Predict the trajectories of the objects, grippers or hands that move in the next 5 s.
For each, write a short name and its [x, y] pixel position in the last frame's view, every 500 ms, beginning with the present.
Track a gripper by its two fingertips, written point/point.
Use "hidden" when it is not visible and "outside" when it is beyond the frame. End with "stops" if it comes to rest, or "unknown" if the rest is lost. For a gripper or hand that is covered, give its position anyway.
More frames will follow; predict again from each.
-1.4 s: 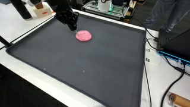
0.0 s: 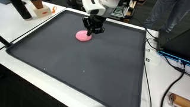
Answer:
thin wooden stick: [87, 37] [88, 37] [89, 36] [89, 35] [89, 33] [89, 28] [87, 21] [84, 13] [82, 9] [81, 8] [82, 11]
gripper: [88, 34]/[89, 35] [89, 32]/[91, 33] [91, 32]/[93, 33] [90, 31]/[92, 33] [90, 30]/[91, 31] [89, 25]/[91, 26] [86, 15]/[88, 16] [80, 6]/[83, 6] [78, 1]/[80, 1] [78, 1]/[80, 1] [79, 4]/[81, 5]

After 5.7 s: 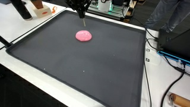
thin wooden stick: [84, 22] [83, 28] [82, 31] [81, 32] [81, 33] [81, 34] [81, 34] [81, 34] [81, 32] [81, 26] [82, 18]
gripper: [81, 17]/[83, 17] [81, 24]/[83, 24] [79, 27]/[81, 27] [78, 28]/[80, 29] [79, 30]/[80, 30] [79, 31]/[81, 31] [79, 31]/[80, 31] [79, 31]/[81, 31] [79, 29]/[80, 29] [78, 21]/[79, 21] [79, 11]/[81, 11]

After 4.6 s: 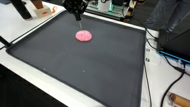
thin wooden stick: [80, 24] [83, 16] [85, 9] [87, 6] [88, 4] [86, 3] [84, 2] [80, 3] [78, 9] [76, 12] [75, 14]
gripper: [78, 19]/[80, 19] [79, 9]/[81, 10] [83, 2]/[85, 2] outside outside outside outside outside [73, 6]/[75, 4] [70, 10]/[71, 9] [70, 13]/[71, 11]

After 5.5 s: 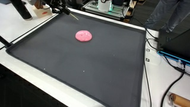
thin wooden stick: [74, 16] [73, 18] [72, 19] [72, 20] [72, 20] [72, 19] [71, 15] [72, 11] [79, 16] [84, 22] [86, 28]
gripper: [69, 14]/[70, 13] [68, 16]/[69, 15] [68, 17]/[69, 16] [68, 17]/[68, 16] [68, 18]/[68, 17] [67, 17]/[68, 16] [65, 11]/[66, 10] [67, 6]/[68, 5] [75, 11]/[77, 11] [82, 17]/[84, 18] [86, 23]/[88, 24]

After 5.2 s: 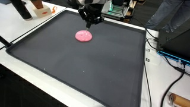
thin wooden stick: [87, 30] [87, 33] [85, 34] [85, 34] [86, 34] [86, 33] [87, 30] [88, 24] [88, 17] [87, 12] [87, 12]
gripper: [87, 25]/[89, 26] [88, 29]/[89, 30] [88, 31]/[89, 32] [87, 31]/[89, 32] [88, 30]/[89, 32] [87, 29]/[89, 30] [87, 26]/[89, 27] [87, 19]/[89, 20] [86, 11]/[88, 11] [84, 5]/[87, 5] [85, 5]/[87, 5]

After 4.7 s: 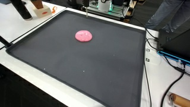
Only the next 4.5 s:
thin wooden stick: [87, 12] [87, 13] [88, 17] [88, 24] [87, 28] [87, 31] [86, 33] [86, 34] stops
gripper: [85, 5]/[87, 5] [85, 5]/[87, 5] [86, 11]/[88, 11] [86, 20]/[89, 19] [85, 24]/[87, 24] [84, 27]/[86, 26] [84, 30]/[86, 29] [84, 31]/[86, 31] stops

